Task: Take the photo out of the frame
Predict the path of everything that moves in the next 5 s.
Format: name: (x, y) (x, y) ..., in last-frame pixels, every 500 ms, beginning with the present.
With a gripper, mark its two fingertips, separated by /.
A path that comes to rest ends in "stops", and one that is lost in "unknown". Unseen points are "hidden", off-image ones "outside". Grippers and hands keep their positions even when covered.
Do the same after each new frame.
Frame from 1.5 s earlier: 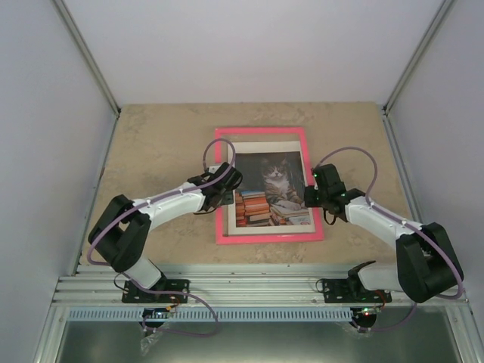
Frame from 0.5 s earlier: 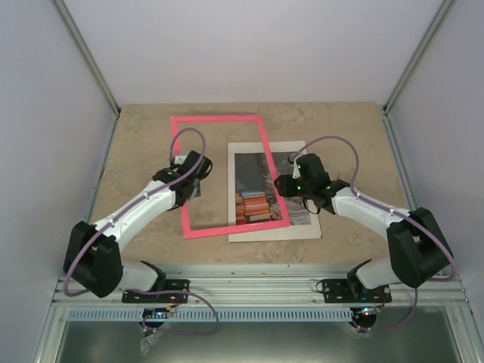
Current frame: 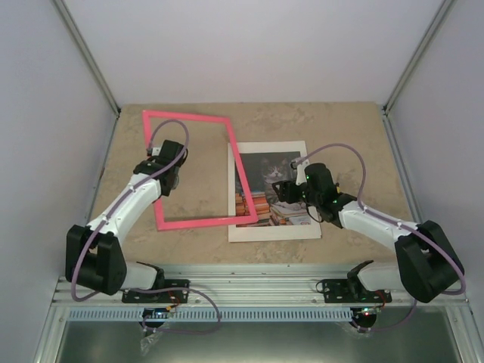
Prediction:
pink picture frame: (197, 168) (184, 166) (171, 165) (170, 165) (170, 165) (168, 166) (165, 167) (158, 171) (155, 172) stops
robot's left gripper: (148, 178)/(154, 178) (130, 176)/(135, 175) (124, 187)/(135, 186) (121, 181)/(141, 177) (188, 161)/(209, 154) (223, 157)/(243, 150) (221, 170)/(241, 163) (212, 184)/(233, 177) (210, 196)/(230, 188) (222, 197)/(240, 189) (227, 198)/(245, 191)
robot's right gripper: (273, 185)/(289, 181) (274, 186)/(291, 183) (274, 187)/(291, 184) (275, 186)/(292, 184) (275, 186)/(295, 184) (275, 186)/(299, 183) (276, 185)/(300, 183) (276, 184)/(301, 182) (278, 186)/(302, 183) (284, 184)/(310, 182) (292, 181)/(317, 182)

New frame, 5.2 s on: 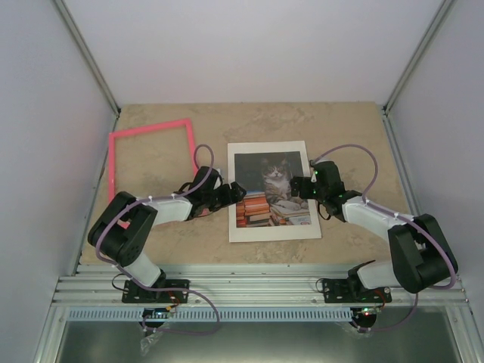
white mat border: (271, 190) (271, 190) (273, 191) (280, 189) (292, 186) (296, 185) stops
robot's left gripper: (229, 200)/(246, 193) (229, 201)/(246, 194) (231, 202)/(248, 195) (240, 202)/(257, 196) (252, 199)/(269, 194) (256, 197)/(273, 192) (240, 203)/(259, 197) (226, 223)/(244, 215) (229, 237)/(245, 229) stops

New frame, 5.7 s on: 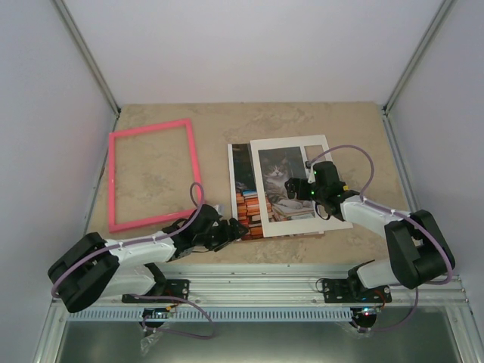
robot's left gripper: (234, 239)/(248, 230) (233, 238)/(248, 230) (234, 237)/(248, 229) (235, 240)/(249, 231) (235, 240)/(249, 231) (236, 240)/(250, 232) (238, 238)/(250, 231) (240, 236)/(252, 227) (242, 225)/(252, 216) (242, 207)/(250, 200) (245, 196)/(250, 192)

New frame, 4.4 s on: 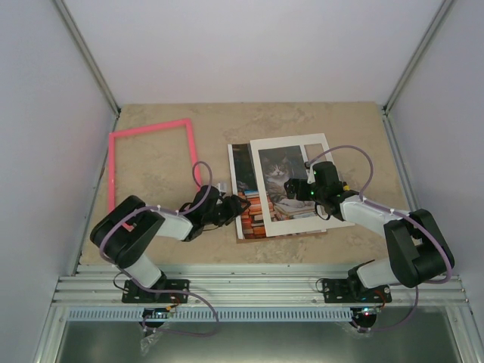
cat photo: (274, 188) (274, 188) (269, 188) (265, 188) (260, 188) (244, 190) (224, 185) (209, 166) (216, 148) (246, 146) (268, 165)
robot's left gripper: (242, 210)/(250, 203) (245, 197)/(251, 192) (247, 193)/(249, 191) (245, 193)/(245, 193) (235, 191)/(235, 191) (218, 193)/(218, 193) (200, 188)/(200, 188) (184, 172)/(184, 172) (203, 152)/(203, 152) (238, 142)/(238, 142) (251, 169)/(251, 169)
robot's right gripper: (285, 185)/(308, 185) (285, 185)/(308, 186) (284, 185)/(308, 186) (284, 185)/(308, 186) (284, 185)/(308, 186) (284, 185)/(307, 186) (284, 185)/(307, 186) (284, 185)/(307, 186) (288, 182)/(312, 183) (310, 174)/(335, 179) (311, 177)/(336, 182)

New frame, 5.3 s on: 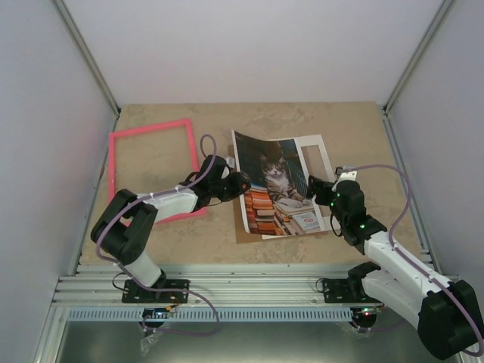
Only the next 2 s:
robot's left gripper: (250, 186)/(250, 186) (249, 193)/(249, 193) (238, 194)/(247, 190) (200, 180)/(222, 170) (137, 182)/(160, 168)
robot's right gripper: (310, 177)/(336, 182) (310, 177)/(335, 182) (309, 177)/(335, 182) (311, 176)/(337, 181) (319, 170)/(346, 171)

